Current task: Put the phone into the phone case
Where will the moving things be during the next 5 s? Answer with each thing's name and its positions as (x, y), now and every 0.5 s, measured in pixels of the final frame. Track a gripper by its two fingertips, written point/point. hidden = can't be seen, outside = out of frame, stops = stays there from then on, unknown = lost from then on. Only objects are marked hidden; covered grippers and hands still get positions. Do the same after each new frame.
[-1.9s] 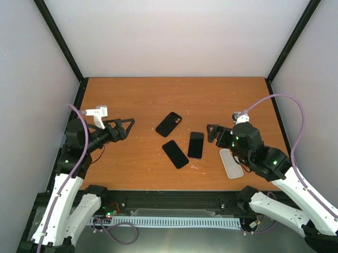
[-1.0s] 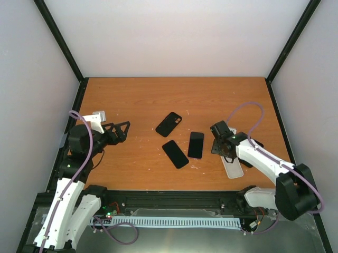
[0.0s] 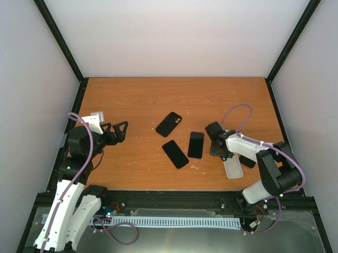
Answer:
pale pink phone case: (232, 164) (196, 162) (166, 163) (158, 163) (158, 163) (158, 163) (158, 163) (158, 163) (158, 163) (158, 163) (160, 165)
black phone: (175, 154) (175, 154) (175, 154) (175, 154) (175, 154) (176, 155) (175, 154) (167, 155) (157, 160) (156, 162) (158, 164)
robot's left gripper: (110, 124)/(127, 122) (109, 124)/(126, 122) (106, 126)/(123, 120) (119, 135)/(133, 129) (129, 144)/(139, 136) (131, 148)/(140, 140) (129, 147)/(138, 138) (124, 143)/(132, 134) (124, 143)/(132, 133) (125, 146)/(133, 137) (126, 147)/(134, 138)
robot's right gripper: (221, 152)/(222, 153) (197, 149)/(197, 149) (149, 151)/(150, 151) (166, 150)/(177, 146) (168, 156)/(183, 148) (167, 156)/(181, 148) (169, 155)/(182, 150) (157, 152)/(170, 149) (148, 158)/(160, 157) (148, 159)/(161, 158) (149, 161)/(162, 161)

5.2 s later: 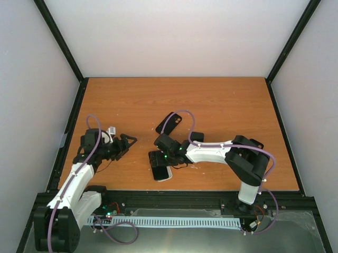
pale pink phone case: (161, 166) (161, 166) (161, 166) (160, 166) (160, 164) (160, 163) (158, 163) (158, 163) (159, 162) (156, 161) (155, 160)
robot's left gripper: (128, 149)/(136, 140) (135, 155)/(142, 147) (144, 162)/(149, 157) (150, 162)/(152, 160) (153, 159)/(155, 157) (149, 156)/(153, 153) (151, 159)/(153, 158) (150, 162)/(154, 160) stops
robot's right gripper: (150, 162)/(164, 161) (156, 159)/(168, 158) (164, 163)/(170, 163) (164, 164)/(167, 165) (165, 162)/(168, 163) (164, 163)/(168, 164) (161, 161)/(165, 162) (163, 162)/(167, 163) (161, 159)/(165, 161) (159, 157)/(162, 160) (157, 158)/(160, 160)

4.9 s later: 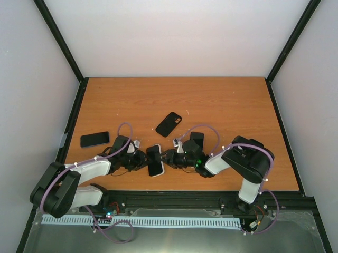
pale pink phone case: (155, 160) (155, 161) (155, 157) (155, 152) (154, 153) (154, 153) (155, 152) (158, 144) (160, 138) (158, 136) (157, 137)
black phone: (155, 160) (154, 161) (155, 157) (154, 152) (154, 153) (154, 153) (155, 152) (158, 144) (160, 138) (158, 136) (157, 137)
robot's left gripper: (149, 163)/(152, 161) (148, 164)/(152, 161) (142, 155)/(150, 149) (144, 146)/(149, 142) (145, 143)/(146, 143) (145, 143)/(145, 143) (145, 141)/(146, 141) (148, 144)/(149, 142) (150, 147)/(150, 145) stops
robot's right gripper: (156, 157)/(160, 160) (158, 159)/(159, 160) (159, 155)/(160, 155) (159, 148)/(159, 148) (160, 150)/(160, 150) (161, 152)/(161, 153) (161, 152)/(161, 152) (164, 144)/(164, 144) (167, 138)/(167, 139) (163, 136)/(163, 136) (163, 137)/(163, 138)

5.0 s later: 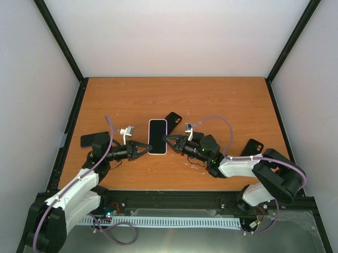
pale pink phone case: (157, 137) (161, 142) (170, 155) (171, 157) stops
black phone: (157, 137) (161, 142) (170, 155) (170, 157) (172, 158) stops
black phone case: (168, 124) (168, 124) (168, 124) (168, 124) (168, 124) (168, 124) (168, 124) (170, 125) (175, 127) (178, 128) (178, 128)
robot's left gripper: (151, 147)/(151, 147) (147, 146)/(152, 141) (138, 141)/(149, 137) (137, 143)/(148, 138) (136, 144)/(148, 138) (141, 135)/(152, 128) (150, 125)/(160, 119) (159, 127)/(168, 122) (167, 134)/(175, 129) (169, 137)/(177, 132) (157, 136)/(168, 128)
robot's right gripper: (163, 137)/(163, 138) (166, 142)/(167, 143) (174, 154)/(175, 155) (174, 157)/(175, 157) (179, 159)/(183, 161) (185, 145)/(198, 148) (188, 145)/(204, 148) (187, 144)/(203, 146) (191, 145)/(202, 147) (196, 150)/(204, 152) (189, 143)/(204, 146)

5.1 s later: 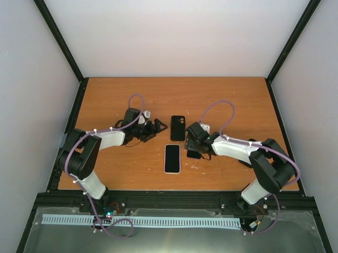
dark phone with purple edge: (195, 145) (193, 144) (191, 144) (190, 143) (190, 143) (191, 144) (189, 140) (179, 127) (175, 122) (177, 125) (178, 128)
robot's left gripper: (156, 134)/(167, 127) (153, 135)/(165, 128) (152, 136)/(164, 129) (150, 135)/(163, 128) (150, 136)/(162, 129) (150, 135)/(162, 129) (149, 135)/(160, 128) (149, 130)/(160, 123) (149, 129)/(160, 121) (150, 129)/(160, 122) (154, 127)/(162, 122)
robot's right gripper: (188, 142)/(204, 146) (188, 143)/(203, 146) (189, 141)/(201, 143) (183, 142)/(200, 143) (182, 142)/(198, 143) (183, 141)/(196, 141) (185, 140)/(198, 140) (172, 122)/(185, 124) (168, 119)/(179, 121) (171, 122)/(182, 125) (174, 123)/(185, 127)

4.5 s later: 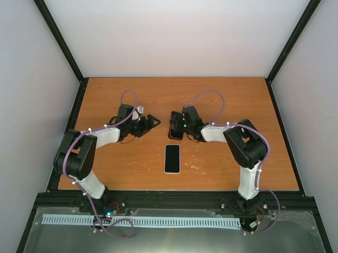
robot's left gripper: (149, 129)/(160, 122) (153, 128)/(162, 122) (161, 125)/(167, 121) (165, 124)/(170, 121) (170, 122)/(173, 120) (172, 122)/(174, 121) (174, 121)/(176, 120) (172, 122)/(176, 121) (174, 122)/(175, 122) (174, 124)/(176, 123) (173, 127)/(175, 127)
robot's right gripper: (171, 122)/(182, 125) (174, 123)/(185, 127) (174, 123)/(187, 129) (183, 125)/(192, 129) (183, 126)/(190, 128) (182, 125)/(187, 127) stops

